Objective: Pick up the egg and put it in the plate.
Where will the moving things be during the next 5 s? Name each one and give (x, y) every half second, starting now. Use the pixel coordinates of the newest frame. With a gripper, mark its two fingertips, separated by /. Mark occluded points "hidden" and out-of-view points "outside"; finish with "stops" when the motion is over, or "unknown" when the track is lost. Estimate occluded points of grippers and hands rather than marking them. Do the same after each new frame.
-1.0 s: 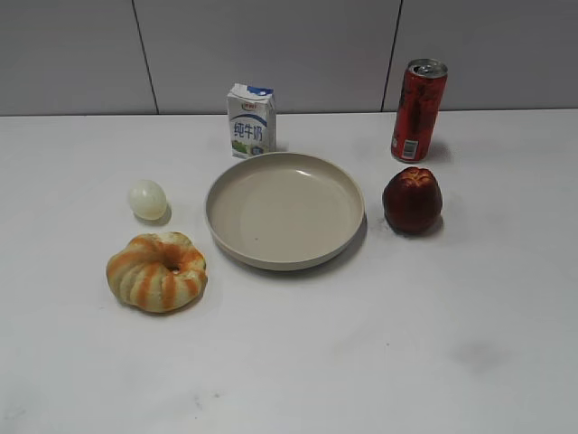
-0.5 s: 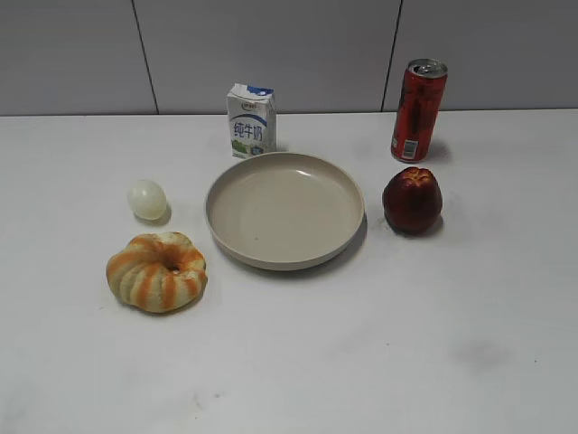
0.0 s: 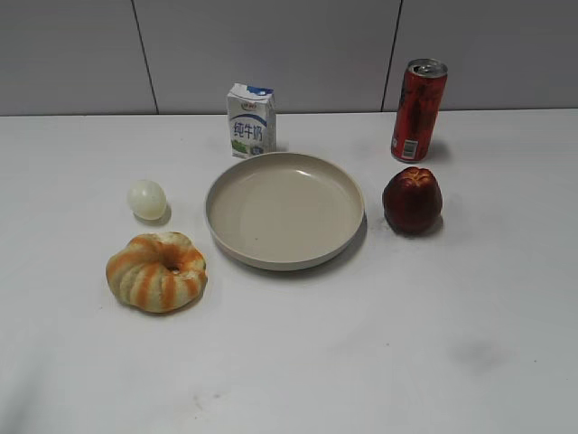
white egg: (147, 200) (147, 200) (147, 200) (147, 200) (161, 188) (189, 165) (218, 141) (245, 171) (272, 205) stops
robot's left gripper: outside outside (83, 101)/(129, 118) (137, 177)/(181, 188) (150, 186)/(180, 194) (148, 179)/(179, 187) (202, 117)/(234, 123) (288, 162)/(319, 174) (278, 189)/(317, 207) (261, 115)/(303, 136) outside/(155, 3)

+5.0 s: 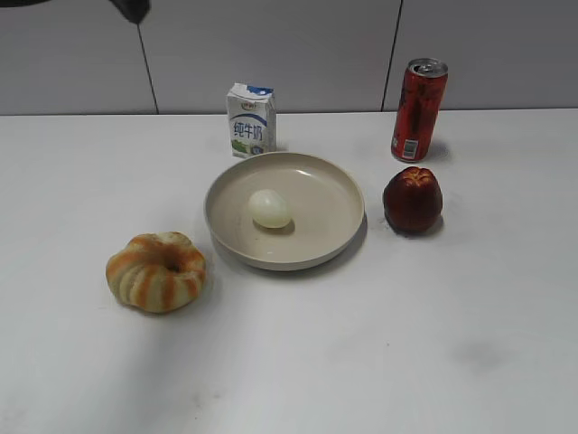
robot's left gripper: outside/(171, 4) outside/(3, 100) outside outside stops

